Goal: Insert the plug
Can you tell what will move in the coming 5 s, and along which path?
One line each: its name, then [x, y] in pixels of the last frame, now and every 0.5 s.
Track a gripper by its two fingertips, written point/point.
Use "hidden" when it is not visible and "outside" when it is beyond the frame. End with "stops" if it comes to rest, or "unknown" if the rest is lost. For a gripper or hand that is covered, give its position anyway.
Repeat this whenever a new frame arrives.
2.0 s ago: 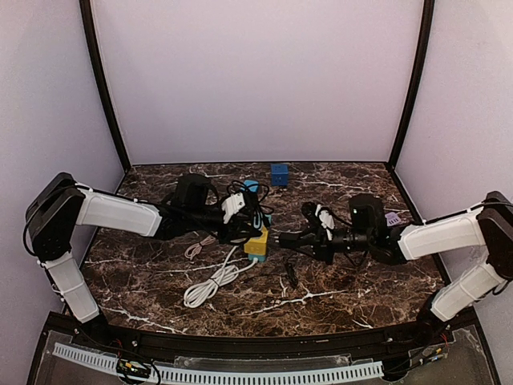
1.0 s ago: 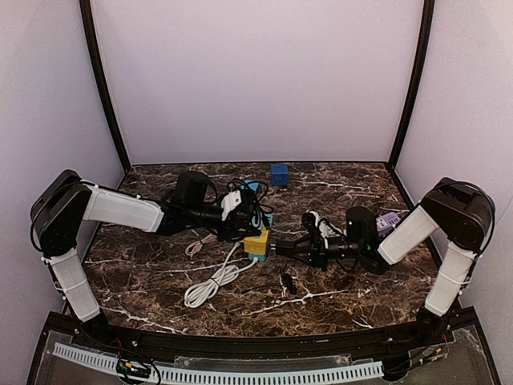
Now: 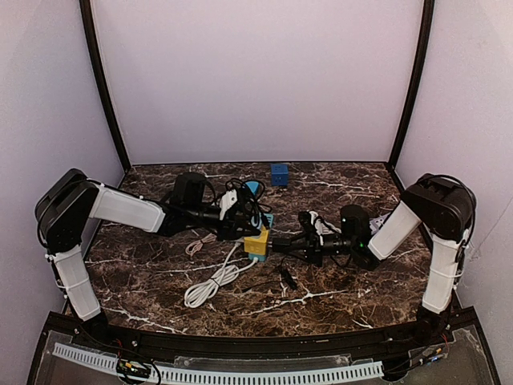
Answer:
robot's left gripper: [255, 221]/[256, 230] [256, 221]/[257, 230] [253, 221]/[253, 241] [248, 227]/[245, 249] [249, 229]/[245, 249] [257, 225]/[252, 245] [260, 226]/[256, 242] stops

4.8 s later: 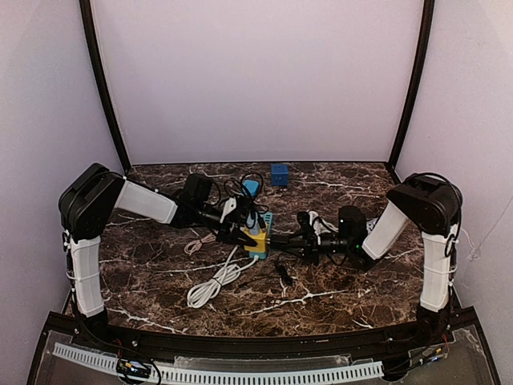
black plug adapter: [278, 242] [276, 239] [273, 236] [270, 233] [269, 235] [267, 236] [265, 236] [262, 236] [265, 242] [268, 247] [271, 249]
yellow cube socket: [255, 240] [253, 237] [251, 235] [249, 232] [247, 236] [245, 237] [244, 237] [242, 237] [245, 242] [247, 246] [250, 248]
teal power strip: [261, 236] [258, 233] [255, 231] [252, 228] [249, 231] [249, 232] [247, 232] [246, 232] [249, 236] [252, 238] [255, 240]
white charger with pink cable: [237, 233] [235, 231] [233, 229] [231, 227] [229, 231] [227, 232] [225, 232] [224, 232] [227, 236] [230, 238] [233, 239]
pale blue charger with black cable: [252, 225] [251, 222] [249, 219] [247, 216] [244, 220] [242, 221] [240, 221] [239, 222] [241, 227] [245, 231] [248, 232]
robot's left gripper: [258, 224]/[256, 239] [257, 223]/[255, 238] [256, 219]/[256, 234] [253, 218]/[253, 232] [249, 221]/[249, 236] [249, 222]/[249, 237] [248, 222]/[248, 237] [246, 222]/[246, 237] [246, 225]/[245, 241] [250, 230]/[248, 247] [254, 231]/[251, 248]
robot's right gripper: [281, 248]/[282, 242] [278, 244]/[278, 238] [275, 241]/[275, 235] [272, 239]/[272, 233] [270, 241]/[270, 235] [268, 241]/[267, 235] [267, 240]/[266, 234] [266, 241]/[265, 235] [261, 248]/[261, 240] [259, 256]/[260, 245] [263, 256]/[264, 239]

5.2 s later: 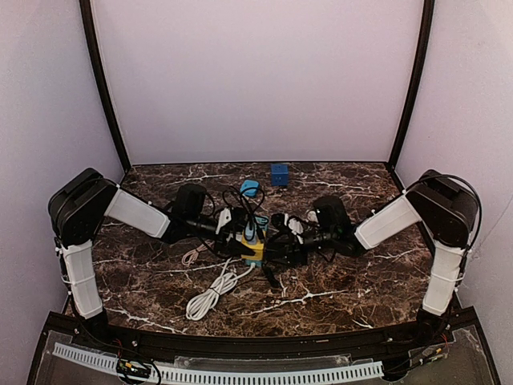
black plug adapter: [273, 250] [274, 250] [274, 248] [271, 245] [270, 244] [268, 243] [266, 241] stops
yellow cube socket: [252, 249] [254, 248] [253, 246] [251, 245] [250, 245] [248, 243] [246, 241] stops
teal power strip: [256, 242] [258, 242] [256, 240] [254, 238] [253, 238] [251, 237] [249, 236] stops
white charger with pink cable: [235, 240] [236, 239] [235, 238] [233, 238] [231, 238] [230, 237] [228, 235] stops
pale blue charger with black cable: [251, 233] [252, 233] [251, 231] [249, 230] [247, 229] [245, 227] [243, 225] stops
robot's left gripper: [256, 231]/[253, 248] [256, 231]/[255, 247] [255, 230]/[254, 246] [254, 229]/[254, 244] [252, 228]/[252, 244] [251, 228]/[250, 243] [249, 226]/[249, 241] stops
robot's right gripper: [267, 259]/[269, 243] [274, 257]/[276, 245] [273, 253]/[274, 246] [270, 250]/[271, 243] [268, 249]/[268, 243] [266, 248]/[266, 242] [263, 245]/[264, 240] stops

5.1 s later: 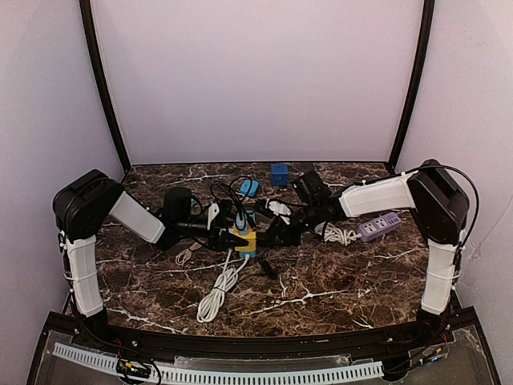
black plug adapter: [265, 239] [268, 242] [271, 247] [274, 251] [277, 256] [273, 251] [269, 246] [268, 243] [266, 241] [270, 245] [275, 251]
yellow cube socket: [244, 239] [248, 244] [251, 247] [254, 250] [257, 253] [253, 250] [250, 246] [249, 243] [247, 242] [250, 245] [255, 249]
teal power strip: [247, 234] [251, 237] [254, 241] [258, 244] [261, 248] [257, 244] [254, 240] [253, 238] [251, 236] [253, 239] [258, 243]
white charger with pink cable: [226, 233] [229, 237] [232, 239] [236, 242] [239, 245] [236, 242] [233, 239] [230, 236] [229, 235] [231, 238] [235, 243]
pale blue charger with black cable: [242, 224] [245, 228] [248, 231] [252, 235] [255, 238] [252, 235] [247, 231] [245, 227] [243, 227] [247, 230] [253, 234]
robot's left gripper: [247, 224]/[247, 240] [250, 228]/[250, 244] [258, 236]/[256, 253] [259, 238]/[257, 254] [260, 238]/[258, 254] [257, 235]/[255, 251] [253, 231]/[252, 247] [251, 228]/[251, 243] [249, 227]/[249, 243] [256, 235]/[255, 251] [257, 228]/[256, 257]
robot's right gripper: [262, 243]/[263, 237] [260, 245]/[262, 236] [261, 236]/[264, 216] [282, 264]/[285, 245] [280, 261]/[282, 253] [275, 256]/[276, 250] [271, 250]/[271, 244] [267, 247]/[267, 241] [265, 245]/[265, 239] [266, 245]/[267, 233] [283, 237]/[289, 221]

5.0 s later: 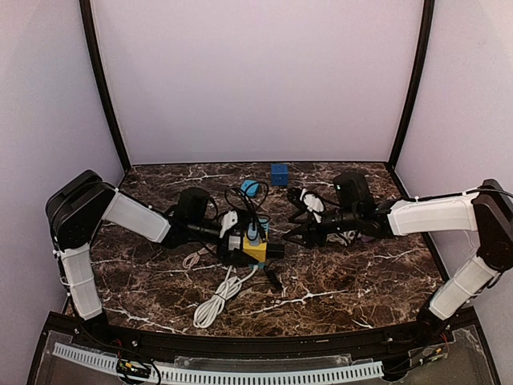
black plug adapter: [275, 251] [275, 251] [275, 251] [275, 251] [275, 251] [273, 251] [246, 246] [211, 241] [209, 244] [213, 246] [213, 246]
yellow cube socket: [255, 249] [255, 249] [255, 249] [255, 249] [255, 249] [252, 249] [226, 244] [192, 241] [190, 244] stops
teal power strip: [258, 244] [258, 244] [258, 244] [258, 244] [258, 244] [256, 243] [231, 239] [199, 237] stops
white charger with pink cable: [236, 243] [236, 243] [236, 243] [236, 243] [236, 243] [234, 241] [209, 237] [174, 238] stops
pale blue charger with black cable: [253, 234] [253, 234] [253, 234] [253, 234] [253, 234] [251, 234] [224, 230] [186, 228] [184, 231] [189, 231] [189, 231]
robot's left gripper: [256, 228]/[256, 257] [241, 226]/[240, 260] [198, 214]/[204, 247] [136, 203]/[156, 225] [137, 219]/[154, 235] [132, 219]/[149, 232] [129, 219]/[145, 230] [125, 219]/[142, 229] [125, 217]/[141, 227] [124, 205]/[140, 214] [130, 197]/[149, 205]
robot's right gripper: [284, 237]/[289, 221] [284, 224]/[299, 200] [296, 197]/[321, 184] [305, 204]/[330, 195] [281, 272]/[288, 248] [278, 258]/[279, 247] [247, 253]/[248, 246] [194, 260]/[198, 246] [206, 245]/[212, 228] [248, 220]/[263, 204] [368, 197]/[395, 205]

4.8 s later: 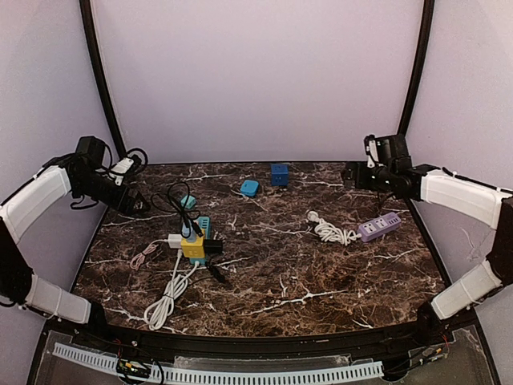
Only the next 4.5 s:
purple power strip: [380, 227] [380, 227] [380, 229] [381, 233] [372, 234] [337, 242] [290, 261] stops
robot's right gripper: [341, 175]/[368, 177] [373, 206]/[397, 218] [374, 215]/[399, 224] [382, 217]/[409, 222] [373, 223]/[397, 234] [313, 226]/[326, 224] [280, 271]/[283, 258] [285, 278]/[277, 256] [263, 223]/[269, 192] [273, 143]/[298, 143]

